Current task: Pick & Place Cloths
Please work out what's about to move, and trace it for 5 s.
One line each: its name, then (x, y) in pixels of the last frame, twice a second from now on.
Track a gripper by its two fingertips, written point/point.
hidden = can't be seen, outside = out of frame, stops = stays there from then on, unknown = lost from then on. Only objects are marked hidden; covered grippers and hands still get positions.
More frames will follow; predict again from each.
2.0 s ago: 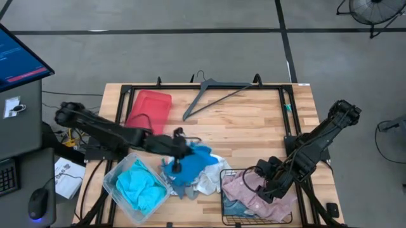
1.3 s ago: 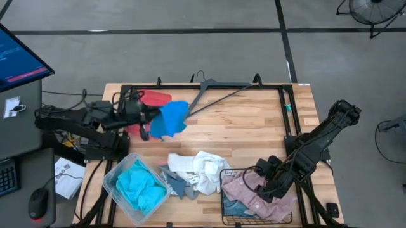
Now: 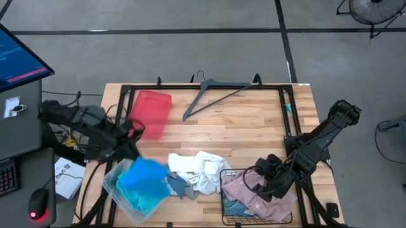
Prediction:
bright blue cloth: (144, 178) (141, 188) (138, 189) (138, 190) (139, 192) (139, 194) (139, 194) (139, 193) (138, 192) (135, 191) (134, 190)
clear plastic bin: (136, 189) (136, 189) (136, 189) (138, 192) (141, 194) (143, 194) (143, 194) (142, 194) (140, 192) stops
turquoise cloth: (140, 188) (140, 188) (140, 188) (142, 191) (146, 193) (147, 194) (147, 194) (147, 193) (145, 191) stops
robot's left gripper: (142, 161)/(142, 161) (138, 188)/(138, 188) (135, 185)/(135, 185) (147, 175)/(147, 175) (143, 181)/(143, 182) (144, 190)/(141, 195) (148, 206)/(148, 206) (145, 209)/(145, 209) (142, 205)/(141, 207) (152, 182)/(149, 187) (187, 152)/(186, 160)

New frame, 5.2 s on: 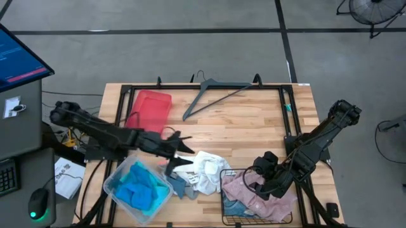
white cloth: (210, 172) (210, 173) (210, 171) (209, 168) (191, 172) (146, 187) (142, 191) (139, 194) stops
robot's left gripper: (195, 153)/(193, 162) (210, 159)/(208, 170) (212, 166)/(210, 176) (210, 166)/(210, 167) (205, 161)/(205, 161) (138, 175)/(138, 175) (133, 179)/(133, 179) (147, 184)/(147, 184) (146, 186)/(146, 187) (136, 187)/(132, 194) (142, 196)/(142, 197)

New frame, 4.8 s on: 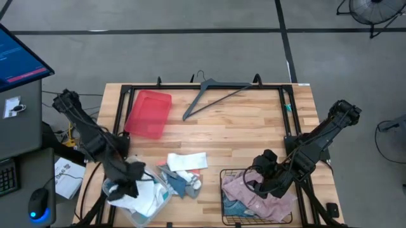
white sock: (187, 165) (187, 165) (187, 165) (187, 165) (187, 165) (187, 163) (189, 157) (183, 141) (151, 92) (141, 93) (146, 103)
robot's left gripper: (137, 196)/(136, 197) (145, 195)/(145, 195) (142, 195)/(141, 199) (166, 161)/(164, 167) (189, 155)/(189, 163) (188, 156)/(188, 164) (187, 161)/(187, 161) (185, 135)/(185, 135) (145, 83)/(145, 83) (142, 83)/(142, 83) (149, 99)/(149, 99)

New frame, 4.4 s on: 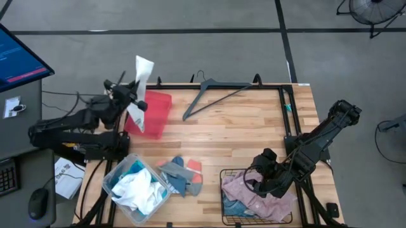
white sock: (140, 91) (145, 101) (150, 111) (154, 119) stops
robot's left gripper: (140, 80)/(140, 80) (148, 97)/(148, 97) (151, 106)/(152, 106) (152, 112)/(157, 115) (174, 141)/(173, 148) (193, 168)/(189, 177) (194, 178)/(189, 187) (194, 168)/(189, 177) (197, 170)/(192, 178) (194, 180)/(188, 187) (192, 182)/(190, 185)

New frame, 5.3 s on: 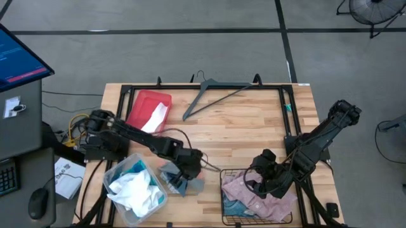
gray and pink sock: (187, 174) (174, 145) (161, 117) (150, 95) (150, 100) (150, 104) stops
robot's left gripper: (194, 177)/(194, 177) (184, 119)/(184, 119) (148, 78)/(148, 78) (142, 80)/(142, 80) (148, 96)/(148, 96) (146, 104)/(147, 108) (143, 100)/(150, 110) (173, 118)/(172, 129) (188, 166)/(181, 177) (189, 174)/(182, 183) (183, 176)/(177, 185)

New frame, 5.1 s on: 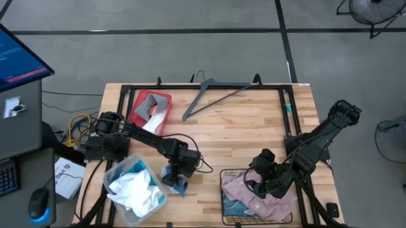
dark blue sock: (177, 176) (177, 172) (190, 141) (182, 112) (149, 87) (144, 95) (148, 111) (148, 115) stops
striped white sock: (172, 181) (174, 178) (193, 146) (195, 146) (195, 146) (195, 146) (195, 146) (195, 146) (195, 146) (195, 146) (193, 132)
robot's left gripper: (181, 175)/(176, 183) (181, 171)/(181, 171) (196, 138)/(196, 138) (184, 103)/(184, 103) (142, 71)/(142, 71) (142, 89)/(142, 89) (148, 107)/(150, 109) (167, 107)/(170, 115) (188, 138)/(188, 148) (187, 144)/(187, 151) (187, 127)/(187, 127)

